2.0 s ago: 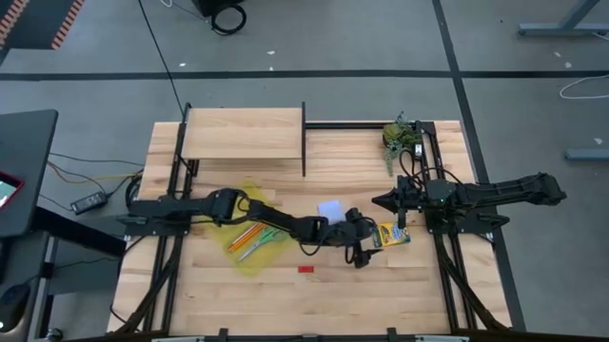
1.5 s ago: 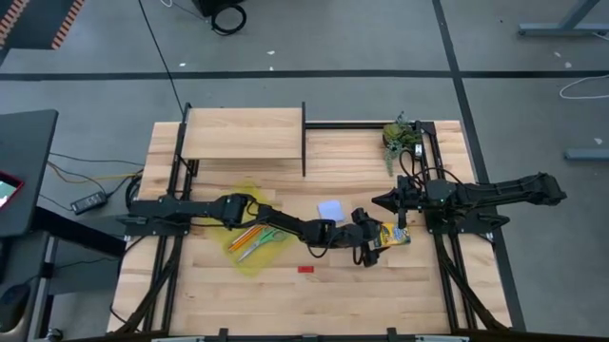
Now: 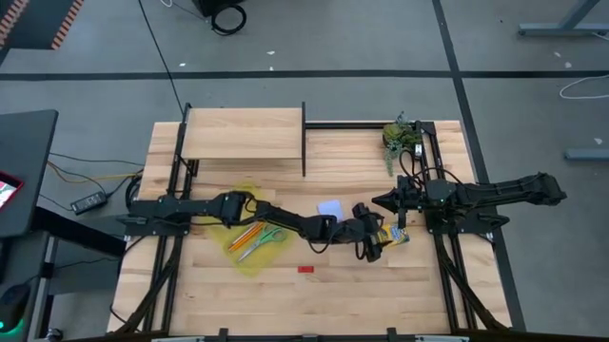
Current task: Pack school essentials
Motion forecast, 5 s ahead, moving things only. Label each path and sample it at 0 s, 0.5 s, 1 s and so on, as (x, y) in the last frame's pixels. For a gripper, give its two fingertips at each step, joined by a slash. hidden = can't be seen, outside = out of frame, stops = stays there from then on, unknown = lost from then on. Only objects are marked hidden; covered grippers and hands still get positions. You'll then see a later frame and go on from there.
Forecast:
yellow crayon box: (391, 235) (391, 235) (391, 235) (391, 234) (391, 233) (392, 234) (392, 234) (392, 236) (382, 239) (360, 239) (343, 239)
left gripper: (383, 225)/(392, 241) (382, 224)/(390, 244) (381, 224)/(388, 246) (380, 224)/(386, 246) (381, 222)/(386, 245) (383, 222)/(387, 246) (382, 223)/(387, 246) (380, 225)/(386, 248) (372, 228)/(376, 251) (352, 229)/(356, 250) (332, 231)/(341, 250)

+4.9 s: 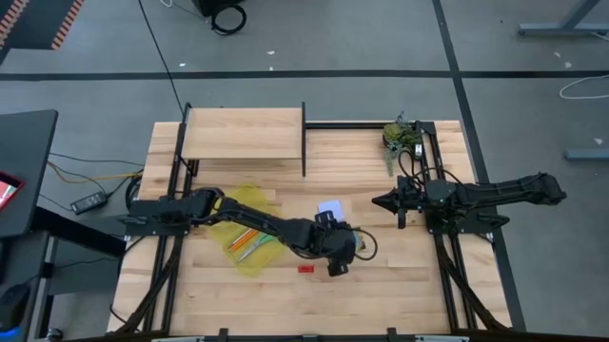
yellow crayon box: (346, 240) (329, 231) (317, 223) (287, 213) (264, 215) (259, 226) (261, 229) (260, 234) stops
left gripper: (336, 232)/(344, 252) (317, 227)/(331, 244) (304, 221)/(321, 237) (273, 210)/(287, 227) (249, 212)/(262, 230) (245, 222)/(259, 240) (247, 223)/(263, 242) (246, 223)/(266, 246) (259, 217)/(277, 243) (289, 212)/(294, 240) (318, 207)/(312, 237)

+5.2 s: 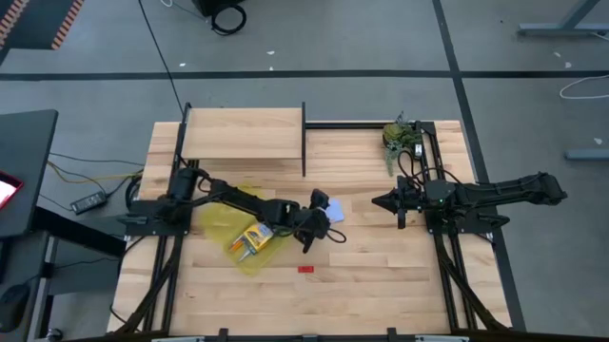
lavender sticky note pad: (330, 212) (330, 212) (331, 212) (331, 215) (332, 220) (329, 222) (313, 218) (298, 214) (263, 216) (254, 224) (255, 225)
left gripper: (330, 205)/(319, 236) (332, 204)/(338, 237) (334, 204)/(331, 227) (331, 211)/(328, 226) (328, 219)/(328, 229) (322, 226)/(325, 230) (307, 223)/(311, 227) (292, 220)/(296, 223) (257, 221)/(261, 224) (248, 230)/(252, 233) (242, 228)/(260, 237)

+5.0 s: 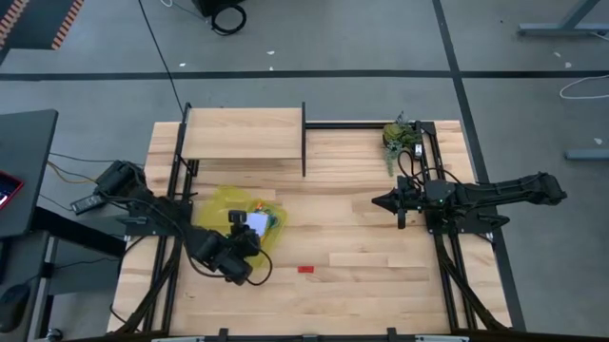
left gripper: (242, 228)/(260, 237) (262, 241)/(273, 259) (283, 254)/(285, 280) (294, 257)/(294, 279) (304, 260)/(302, 278) (297, 259)/(296, 276) (290, 257)/(291, 274) (289, 257)/(291, 278) (298, 263)/(296, 282) (299, 266)/(295, 280) (298, 269)/(296, 278)

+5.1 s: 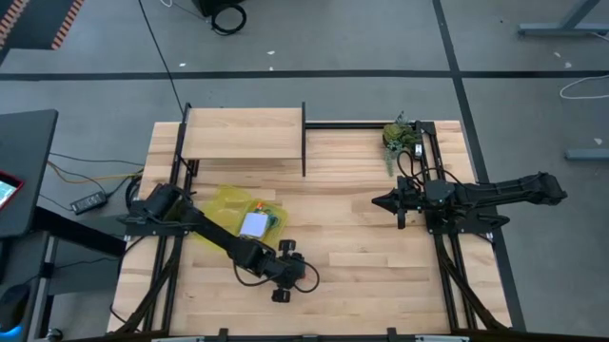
red eraser: (298, 274) hidden (287, 259) hidden hidden (258, 251) stops
left gripper: (298, 270)/(296, 277) (293, 265)/(293, 273) (273, 250)/(276, 257) (256, 243)/(261, 249) (254, 246)/(259, 252) (254, 250)/(260, 255) (253, 249)/(260, 255) (253, 248)/(261, 256) (251, 247)/(261, 255) (245, 242)/(256, 252) (243, 244)/(254, 253)

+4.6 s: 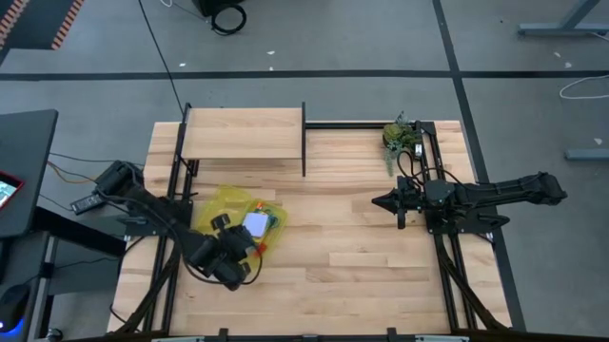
left gripper: (244, 242)/(255, 252) (243, 244)/(254, 254) (243, 244)/(254, 254) (231, 237)/(243, 248) (216, 204)/(222, 210) (203, 172)/(204, 176) (196, 155)/(197, 159) (197, 155)/(198, 159) (198, 156)/(198, 159) (200, 168)/(200, 172) (205, 195)/(205, 199)

